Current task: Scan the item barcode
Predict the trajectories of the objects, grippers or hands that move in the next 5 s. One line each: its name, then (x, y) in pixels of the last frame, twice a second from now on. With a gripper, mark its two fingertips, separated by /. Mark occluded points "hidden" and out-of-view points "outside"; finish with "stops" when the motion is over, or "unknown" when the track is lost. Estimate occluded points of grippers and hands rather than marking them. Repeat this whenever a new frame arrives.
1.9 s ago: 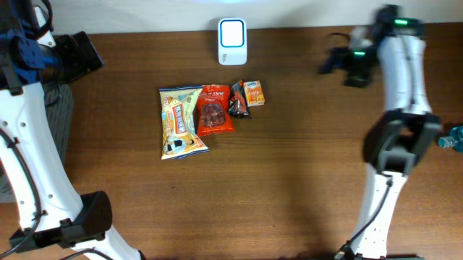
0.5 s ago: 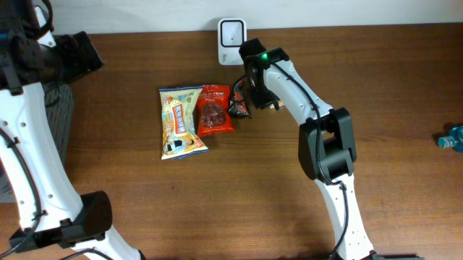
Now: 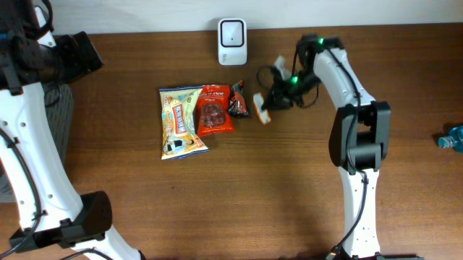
small orange packet: (261, 108) (271, 109) (277, 108) (245, 93) (231, 92) hidden hidden (442, 97) (453, 117) stops
robot's right gripper: (264, 109)/(264, 109) (294, 97)/(315, 101) (281, 112)/(282, 112) (243, 93)/(243, 93) (234, 89)/(234, 89) (232, 24)/(233, 24) (301, 29)/(301, 28) (449, 106)/(452, 108) (403, 27)/(419, 50) (232, 95)/(246, 91) (237, 60)/(237, 60)

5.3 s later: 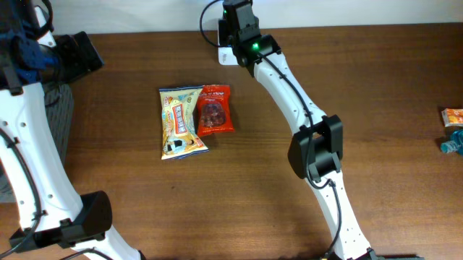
small black and red packet: hidden (391, 61) (431, 118) stops
red snack bag: (214, 110) (214, 110) (214, 110) (214, 110) (236, 101) (240, 104) (243, 106) (247, 108) (242, 73) (219, 10) (242, 10)
robot's right gripper: (232, 21)/(232, 21) (391, 46)/(392, 46) (430, 107)/(444, 119) (217, 101)/(240, 96) (249, 120)/(275, 112) (234, 87)/(234, 87) (235, 113)/(263, 99) (252, 114)/(253, 112) (248, 81)/(248, 81) (230, 19)/(230, 19) (252, 25)/(252, 25)

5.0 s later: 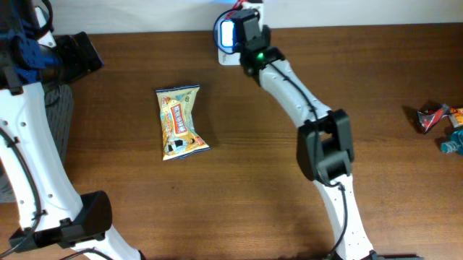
small black and red packet: (432, 118) (428, 114) (424, 110) stops
red snack bag: (242, 10) (341, 66) (441, 121) stops
large yellow packet: (180, 122) (180, 122) (180, 122) (197, 125) (214, 128) (235, 123) (246, 121) (246, 122) (247, 122) (249, 119) (251, 113)
robot's left gripper: (50, 79)/(93, 56) (50, 80)/(93, 56) (50, 79)/(93, 56) (51, 79)/(93, 56) (51, 79)/(93, 56) (51, 79)/(93, 56) (51, 80)/(93, 56) (164, 72)/(167, 71) (218, 116)/(218, 116) (178, 101)/(191, 98) (135, 104)/(167, 93)
robot's right gripper: (252, 25)/(252, 25) (454, 106)/(455, 106) (355, 73)/(377, 90) (178, 119)/(178, 119) (221, 126)/(221, 126) (234, 107)/(242, 103) (260, 116)/(260, 116) (281, 79)/(298, 76) (272, 122)/(273, 122) (253, 116)/(269, 108) (250, 124)/(255, 113)

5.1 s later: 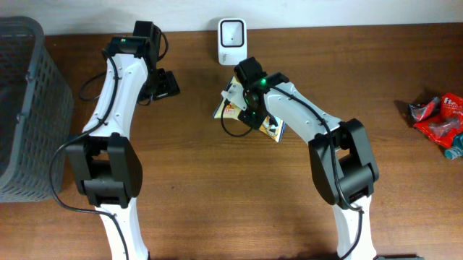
large yellow packet: (251, 112) (262, 114) (256, 102) (244, 85) (239, 66) (274, 58) (396, 82) (400, 125) (411, 141) (416, 146) (417, 147)
robot's right gripper: (252, 117)/(252, 116) (276, 86)/(278, 87) (260, 112)/(271, 110) (238, 87)/(238, 87) (241, 80)/(241, 80) (237, 52)/(237, 52) (432, 73)/(433, 74) (458, 76)/outside (381, 140)/(381, 140) (387, 115)/(415, 132) (340, 164)/(374, 176)

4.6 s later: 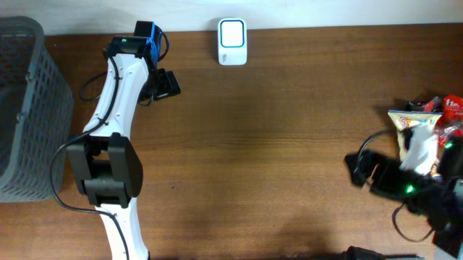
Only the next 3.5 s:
robot's left gripper: (135, 104)/(168, 93) (135, 104)/(168, 93) (135, 104)/(168, 93) (135, 104)/(168, 93) (133, 112)/(167, 101) (122, 170)/(162, 174) (109, 165)/(150, 163) (107, 166)/(147, 162)
robot's right gripper: (348, 155)/(382, 167) (317, 149)/(349, 142) (313, 164)/(348, 153) (327, 158)/(364, 153) stops

